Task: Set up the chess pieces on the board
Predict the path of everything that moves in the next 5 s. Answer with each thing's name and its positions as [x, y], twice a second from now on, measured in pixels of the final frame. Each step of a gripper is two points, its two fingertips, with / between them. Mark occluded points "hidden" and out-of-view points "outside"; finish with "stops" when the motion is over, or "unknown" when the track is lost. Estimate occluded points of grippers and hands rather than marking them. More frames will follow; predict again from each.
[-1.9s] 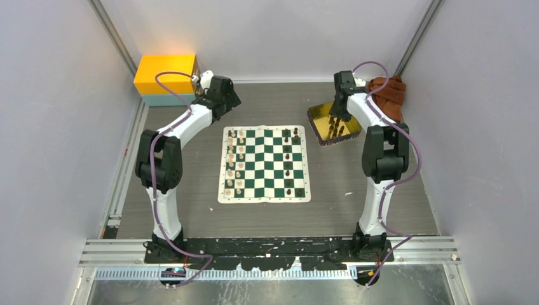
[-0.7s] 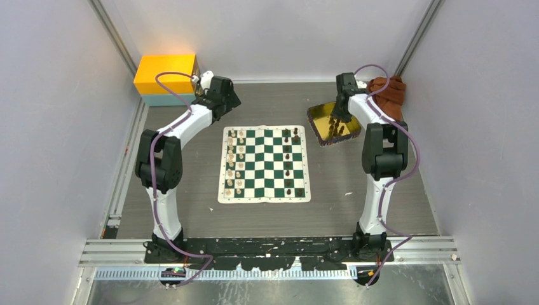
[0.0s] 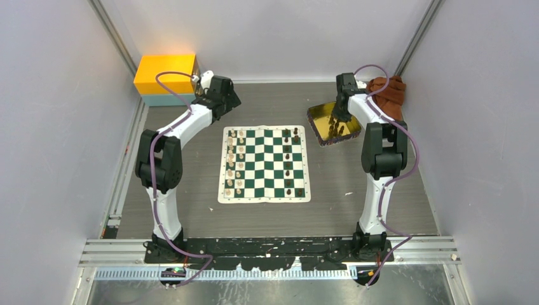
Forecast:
dark chess piece: [337, 123] [339, 122] [343, 113] [344, 107] hidden hidden hidden hidden hidden hidden hidden
right gripper: [336, 119]/[340, 120] [339, 118]/[343, 120] [341, 110]/[345, 112] [329, 111]/[333, 112] [306, 132]/[310, 132] [301, 153]/[305, 152] [300, 161]/[304, 160] [298, 164]/[303, 163] stops

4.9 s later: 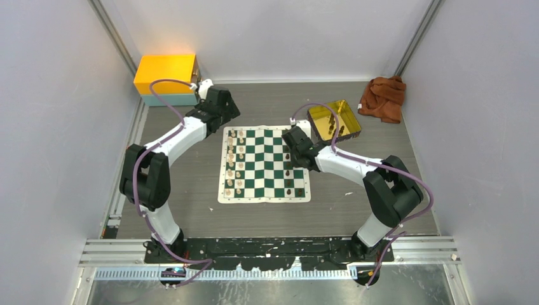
right gripper: [295, 163]/[302, 163] [299, 159]/[305, 158] [302, 154]/[309, 154] [306, 150]/[313, 150] [310, 145]/[316, 146] [313, 141]/[320, 141] [317, 136]/[324, 137] [321, 132]/[328, 133] [325, 127]/[331, 128] [328, 123]/[335, 124] [329, 121]/[336, 123]

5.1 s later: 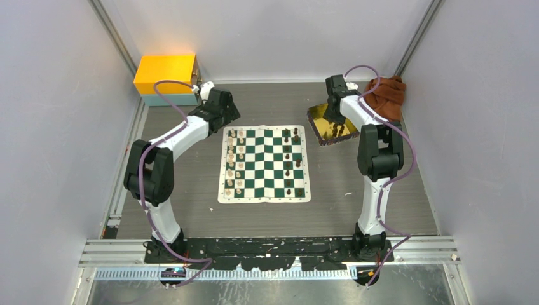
dark chess piece: [335, 126] [335, 126] [335, 126] [335, 126] [335, 126] [335, 124] [333, 117] [322, 115] [307, 131] [307, 139] [307, 143]
right gripper: [329, 121]/[336, 123] [334, 115]/[340, 117] [334, 117]/[340, 119] [334, 118]/[340, 120] [334, 120]/[339, 121] [334, 118]/[339, 120] [333, 113]/[337, 115] [321, 111]/[326, 113] [305, 129]/[309, 129] [306, 137]/[310, 137] [306, 140]/[310, 140]

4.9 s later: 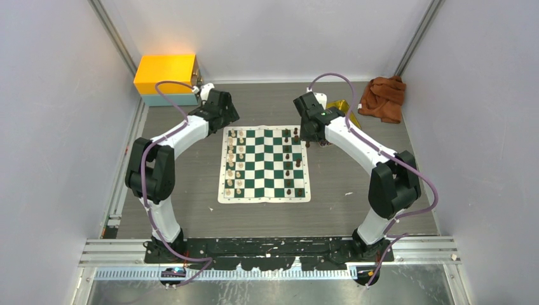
dark chess piece: [307, 143] [307, 145] [305, 148] [301, 150] [299, 152] stops
right gripper: [306, 140]/[310, 140] [305, 142]/[309, 142] [303, 145]/[307, 145] [300, 148]/[304, 148] [297, 150]/[301, 150] [297, 152]/[301, 152] [296, 152]/[301, 152] [296, 152]/[302, 152] [292, 142]/[299, 142] [305, 112]/[312, 114] [325, 107]/[331, 110]

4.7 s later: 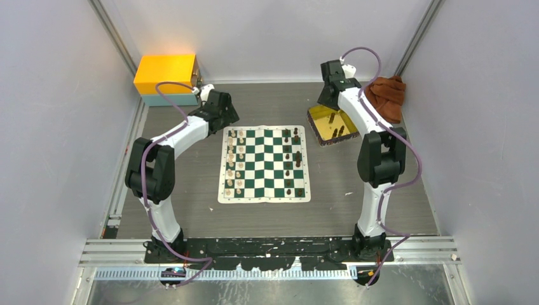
right gripper: [323, 105]/[329, 108] [326, 108]/[333, 111] [329, 111]/[336, 114] [329, 111]/[336, 115] [330, 113]/[336, 115] [330, 114]/[335, 115] [331, 114]/[335, 115] [331, 112]/[336, 113] [332, 110]/[336, 111] [329, 110]/[334, 112] [324, 111]/[328, 114]

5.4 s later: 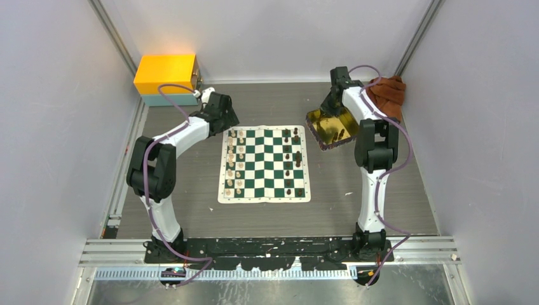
dark chess piece: [322, 118] [318, 118] [314, 156] [309, 169] [305, 172] [301, 178] stops
right gripper: [322, 113]/[326, 115] [318, 115]/[322, 116] [313, 154]/[317, 154] [307, 167]/[311, 167] [303, 171]/[307, 170] [299, 177]/[303, 176] [297, 180]/[301, 179] [296, 180]/[301, 179] [296, 181]/[301, 179] [293, 176]/[301, 174] [291, 165]/[298, 163]

